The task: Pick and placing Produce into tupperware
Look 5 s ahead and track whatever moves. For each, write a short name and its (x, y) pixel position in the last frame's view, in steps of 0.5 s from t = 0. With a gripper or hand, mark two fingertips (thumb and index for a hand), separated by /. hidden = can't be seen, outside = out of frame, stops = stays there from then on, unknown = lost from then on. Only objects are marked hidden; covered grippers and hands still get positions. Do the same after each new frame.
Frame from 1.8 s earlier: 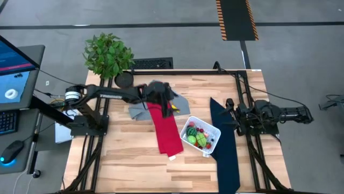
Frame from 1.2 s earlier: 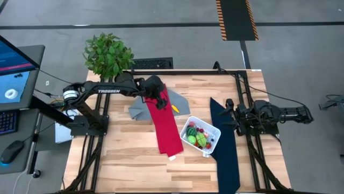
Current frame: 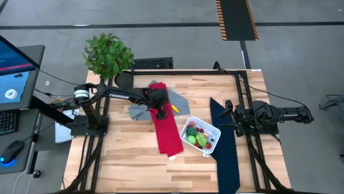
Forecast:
robot's left gripper: (162, 102)/(166, 113) (163, 100)/(166, 111) (163, 100)/(166, 111) (163, 101)/(166, 112) (163, 102)/(166, 113) (164, 105)/(166, 111) (165, 108)/(166, 110) (166, 107)/(166, 108) (173, 112)/(174, 113) (184, 122)/(184, 124) (190, 130)/(190, 132)

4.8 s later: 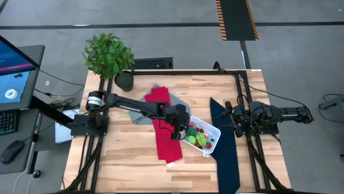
robot's left gripper: (188, 127)/(187, 129) (192, 128)/(191, 133) (185, 116)/(183, 125) (171, 109)/(169, 117) (173, 111)/(169, 117) (177, 112)/(173, 118) (179, 113)/(175, 119) (179, 113)/(175, 119) (177, 113)/(174, 119) (177, 113)/(174, 118) (176, 115)/(176, 115)

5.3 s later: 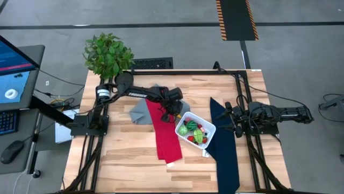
yellow toy corn: (178, 115) hidden hidden (191, 126) (192, 128) (193, 135) stops
robot's left gripper: (177, 114)/(177, 114) (179, 108)/(179, 108) (186, 110)/(186, 110) (190, 126)/(190, 126) (191, 129)/(191, 129) (195, 120)/(193, 127) (197, 100)/(196, 106) (168, 104)/(168, 107) (144, 117)/(144, 120) (135, 114)/(135, 116) (126, 107)/(127, 109)
robot's right gripper: (218, 127)/(215, 119) (218, 127)/(215, 119) (218, 127)/(215, 119) (218, 128)/(215, 119) (218, 127)/(215, 119) (218, 127)/(215, 119) (218, 127)/(215, 119) (218, 127)/(215, 119) (218, 127)/(215, 119) (218, 127)/(215, 119) (217, 121)/(216, 111)

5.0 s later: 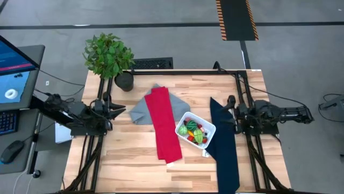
robot's left gripper: (126, 107)/(127, 109) (126, 106)/(127, 107) (131, 108)/(131, 110) (130, 105)/(131, 107) (131, 101)/(132, 102) stops
robot's right gripper: (217, 121)/(216, 111) (220, 114)/(219, 104) (216, 116)/(216, 107) (216, 117)/(216, 107) (215, 111)/(216, 102) (214, 108)/(216, 100) stops

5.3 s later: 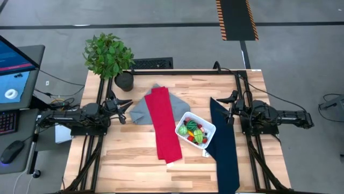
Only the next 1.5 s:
human hand: outside outside (0, 171)/(2, 160) (0, 156)/(6, 150)

